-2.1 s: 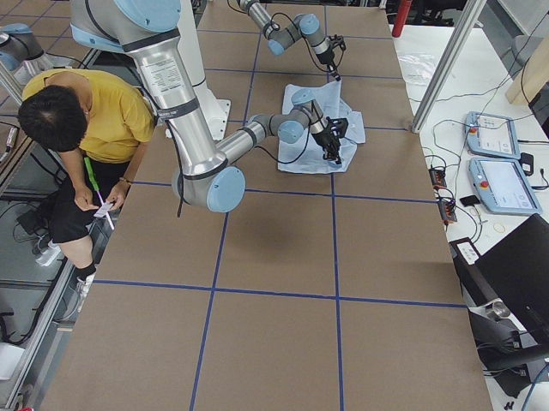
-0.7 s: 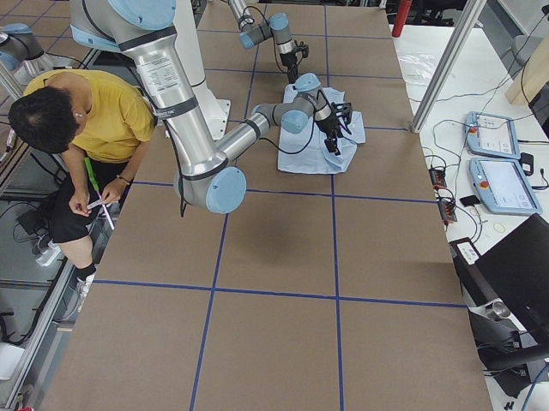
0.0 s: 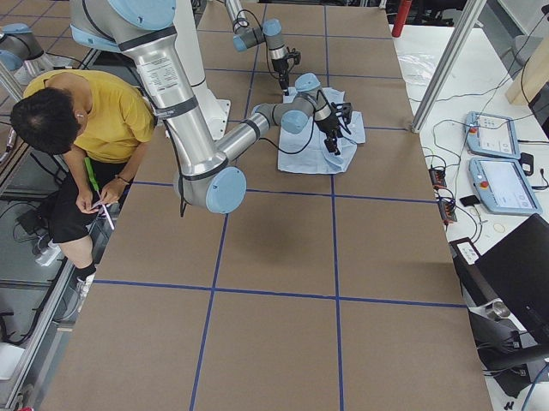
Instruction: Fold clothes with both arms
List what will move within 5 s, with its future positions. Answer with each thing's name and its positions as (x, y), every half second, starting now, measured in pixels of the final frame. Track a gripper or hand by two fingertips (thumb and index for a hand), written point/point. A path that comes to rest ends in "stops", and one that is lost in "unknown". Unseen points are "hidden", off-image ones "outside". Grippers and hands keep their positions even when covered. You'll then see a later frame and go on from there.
light blue shirt: (318, 130) (316, 123) (319, 115) (332, 104) (346, 94) (347, 92) (347, 92) (347, 92) (346, 93) (340, 99) (335, 106)
white badge with blue lanyard: (97, 205) (96, 205) (96, 205) (97, 206) (97, 206) (102, 201) (107, 196) stops
hand on the right: (101, 198)/(103, 204) (102, 198)/(103, 204) (103, 199)/(104, 205) (103, 199)/(104, 205) (103, 199)/(104, 205) (87, 155)/(85, 152) (70, 106)/(64, 92) (68, 101)/(62, 86) (68, 99)/(61, 83) (69, 100)/(63, 84) (71, 101)/(65, 85)
robot's left gripper: (289, 92)/(287, 97) (290, 90)/(290, 90) (323, 63)/(323, 63) (367, 59)/(367, 59) (381, 54)/(381, 57) (373, 47)/(371, 58) (372, 46)/(370, 57) (372, 46)/(370, 57) (371, 46)/(369, 57) stops
robot's right gripper: (341, 138)/(338, 154) (340, 138)/(338, 154) (336, 131)/(334, 147) (330, 122)/(327, 138) (326, 110)/(322, 126) (334, 102)/(326, 116) (336, 105)/(329, 116) (336, 108)/(329, 118) (336, 110)/(331, 118) (331, 109)/(331, 110) (316, 119)/(316, 119)

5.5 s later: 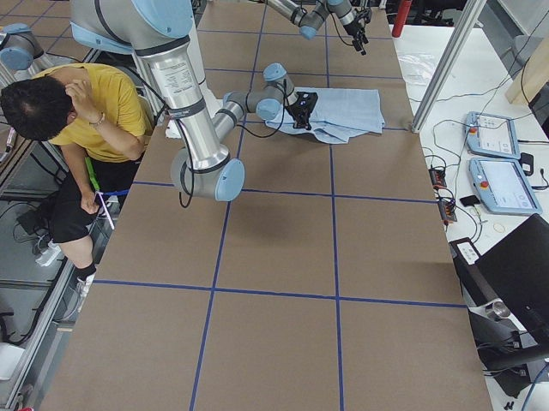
light blue shirt: (329, 113) (325, 120) stops
white badge with blue lanyard: (107, 195) (107, 195) (102, 198) (97, 201) (95, 198) (98, 188) (99, 181) (99, 179) stops
hand on the left: (97, 205)/(93, 213) (97, 205)/(93, 213) (93, 205)/(89, 212) (88, 205)/(85, 211) (85, 199)/(83, 205) (84, 185)/(84, 191) (83, 176)/(85, 183) (81, 173)/(85, 179) (79, 169)/(85, 176) stops
hand on the right: (73, 102)/(67, 86) (73, 102)/(67, 86) (83, 135)/(80, 128) (94, 173)/(95, 174) (99, 191)/(101, 197) (95, 182)/(98, 189) (93, 177)/(95, 182) (91, 173)/(93, 179) (89, 170)/(91, 176) stops
robot's right gripper: (310, 133)/(310, 133) (313, 142)/(313, 142) (314, 140)/(313, 145) (307, 113)/(306, 126) (288, 114)/(291, 123) (284, 123)/(288, 127) (282, 125)/(286, 129) (282, 128)/(286, 132) (289, 135)/(291, 137) (289, 155)/(293, 158) (294, 138)/(299, 148)

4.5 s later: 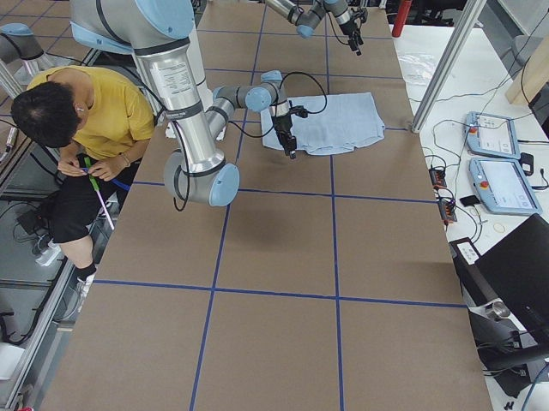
white badge with blue lanyard: (99, 176) (99, 176) (97, 179) (96, 182) (95, 185) (94, 185) (95, 185) (96, 186) (97, 187) (98, 189) (89, 193)
hand on the left: (80, 166)/(86, 174) (81, 166)/(87, 174) (82, 172)/(85, 179) (83, 178)/(84, 185) (84, 184)/(83, 190) (85, 185)/(83, 191) (84, 186)/(83, 192) (83, 189)/(82, 195) (87, 193)/(86, 199) (91, 199)/(88, 206) (73, 200)/(69, 208)
hand on the right: (89, 168)/(92, 175) (89, 168)/(92, 174) (92, 172)/(94, 178) (95, 177)/(97, 183) (98, 182)/(100, 189) (98, 180)/(98, 187) (98, 180)/(98, 187) (101, 181)/(102, 189) (103, 183)/(105, 190) (105, 185)/(107, 192) (112, 187)/(115, 193)
robot's left gripper: (361, 47)/(359, 56) (356, 51)/(354, 60) (315, 75)/(314, 79) (281, 91)/(281, 96) (267, 101)/(268, 106) stops
robot's right gripper: (289, 156)/(293, 158) (295, 136)/(300, 147) (299, 121)/(299, 139) (297, 131)/(295, 149) (297, 132)/(295, 150) (297, 132)/(295, 151) (297, 132)/(295, 150) (297, 132)/(295, 150) (297, 133)/(295, 151) (297, 131)/(295, 149) (291, 123)/(282, 138)

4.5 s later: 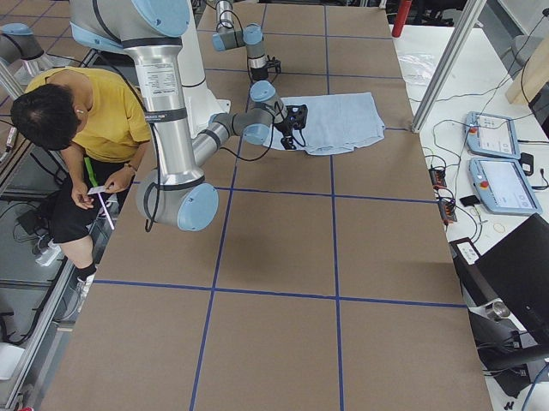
light blue shirt: (323, 123) (323, 123) (323, 123) (323, 123) (323, 123) (323, 123) (325, 122) (326, 122) (302, 121) (298, 121) (303, 122)
white badge with blue lanyard: (98, 189) (88, 194) (79, 198) (81, 198) (82, 198) (81, 190) stops
hand on the left: (91, 199)/(88, 207) (72, 200)/(67, 208) (55, 201)/(49, 208) (67, 199)/(62, 206) (79, 195)/(76, 202) (94, 179)/(92, 188) stops
hand on the right: (105, 186)/(106, 192) (112, 187)/(115, 193) (119, 188)/(123, 193) (116, 186)/(120, 191) (113, 182)/(116, 188) (106, 177)/(106, 183) stops
robot's left gripper: (266, 104)/(266, 104) (266, 103)/(266, 103) (266, 103)/(266, 103) (266, 103)/(266, 103) (266, 102)/(266, 102) (266, 102)/(266, 102) (266, 102)/(266, 102) (265, 99)/(265, 99) (256, 83)/(256, 83) (249, 69)/(249, 69) (280, 77)/(280, 77)
robot's right gripper: (297, 131)/(295, 149) (288, 123)/(280, 137) (270, 124)/(259, 134) (271, 127)/(260, 138) (273, 128)/(262, 138) (274, 131)/(267, 138) (274, 130)/(273, 130) (277, 126)/(276, 126) (259, 105)/(258, 105) (258, 97)/(257, 97) (290, 104)/(290, 105)

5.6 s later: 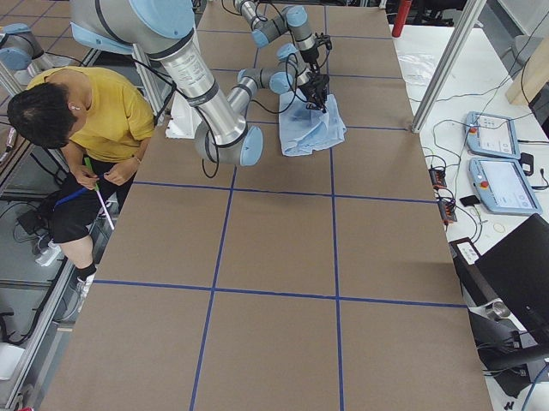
white badge with blue lanyard: (81, 190) (80, 190) (80, 190) (80, 190) (80, 190) (80, 191) (81, 192) (85, 193) (88, 195) (91, 195) (93, 193)
hand on the left: (96, 176)/(93, 187) (96, 176)/(93, 186) (95, 176)/(93, 186) (94, 176)/(93, 186) (96, 176)/(93, 186) (97, 178)/(93, 187) (93, 181)/(89, 189) (85, 183)/(81, 191) (76, 185)/(73, 193) (74, 187)/(71, 194) (79, 187)/(75, 194)
hand on the right: (105, 175)/(108, 181) (103, 174)/(104, 180) (101, 174)/(101, 179) (99, 173)/(97, 178) (99, 174)/(98, 179) (102, 176)/(101, 180) (106, 177)/(104, 182) outside outside outside outside
robot's left gripper: (318, 83)/(318, 83) (329, 91)/(329, 91) (332, 93)/(332, 94) (328, 86)/(329, 95) (323, 93)/(324, 104) (342, 90)/(344, 100) (359, 78)/(360, 89) (351, 74)/(351, 84) stops
robot's right gripper: (324, 112)/(324, 112) (331, 118)/(331, 118) (336, 118)/(334, 122) (344, 107)/(338, 121) (344, 113)/(341, 128) (344, 116)/(341, 132) (343, 118)/(340, 133) (338, 116)/(335, 132) (337, 121)/(335, 134) stops

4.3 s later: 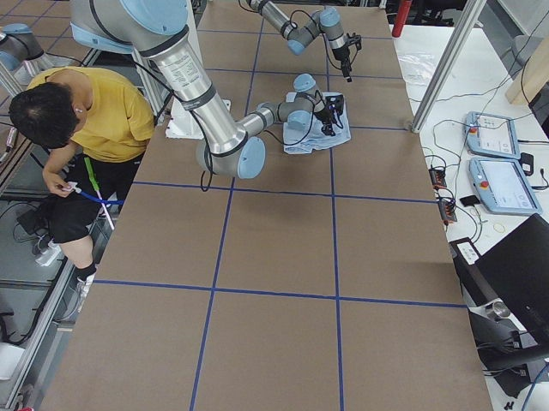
white badge with blue lanyard: (90, 196) (92, 194) (94, 191) (96, 189) (99, 188) (98, 187) (97, 185) (96, 184) stops
hand on the left: (71, 187)/(69, 193) (77, 187)/(73, 194) (82, 187)/(77, 194) (88, 185)/(83, 192) (93, 182)/(89, 189) (92, 182)/(89, 189) (91, 182)/(89, 189) (91, 182)/(88, 189) (88, 183)/(83, 191) stops
robot's left gripper: (350, 73)/(349, 83) (350, 73)/(349, 83) (350, 73)/(349, 83) (350, 73)/(349, 83) (350, 73)/(349, 82) (350, 72)/(349, 82) (350, 72)/(349, 82) (350, 73)/(349, 82) (350, 73)/(349, 82) (349, 72)/(349, 81) (334, 55)/(331, 65)
robot's right gripper: (335, 123)/(334, 135) (336, 125)/(336, 135) (338, 124)/(338, 133) (341, 126)/(340, 135) (342, 125)/(342, 133) (341, 128)/(341, 135) (341, 130)/(341, 135) (343, 131)/(343, 131) (348, 138)/(348, 138) (350, 129)/(350, 137) (358, 115)/(359, 131)

